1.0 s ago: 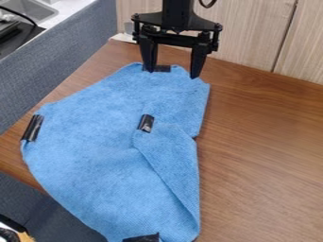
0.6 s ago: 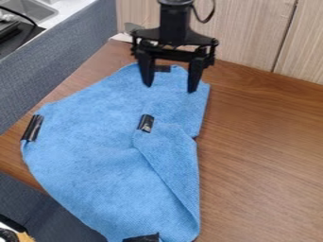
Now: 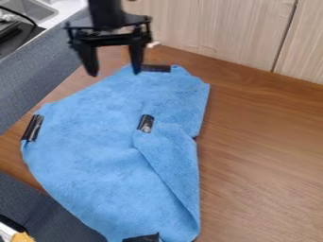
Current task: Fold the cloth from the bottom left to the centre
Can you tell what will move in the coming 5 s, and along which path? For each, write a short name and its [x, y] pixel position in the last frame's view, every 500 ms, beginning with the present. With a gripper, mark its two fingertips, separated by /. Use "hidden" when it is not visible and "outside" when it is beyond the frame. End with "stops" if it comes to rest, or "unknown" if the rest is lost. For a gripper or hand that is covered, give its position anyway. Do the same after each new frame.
blue cloth with black tape: [122, 150] [122, 150] [122, 150] [122, 150] [123, 150] [124, 151] [131, 152] [143, 154] [153, 157] stops
black robot gripper: [94, 76]/[137, 74] [55, 99]/[96, 97] [32, 114]/[73, 113] [20, 126]/[61, 125] [31, 129]/[56, 127] [40, 128]/[54, 127] [58, 118]/[68, 119] [109, 113]/[119, 115] [168, 122]/[178, 123] [164, 126]/[187, 130] [153, 112]/[190, 118]

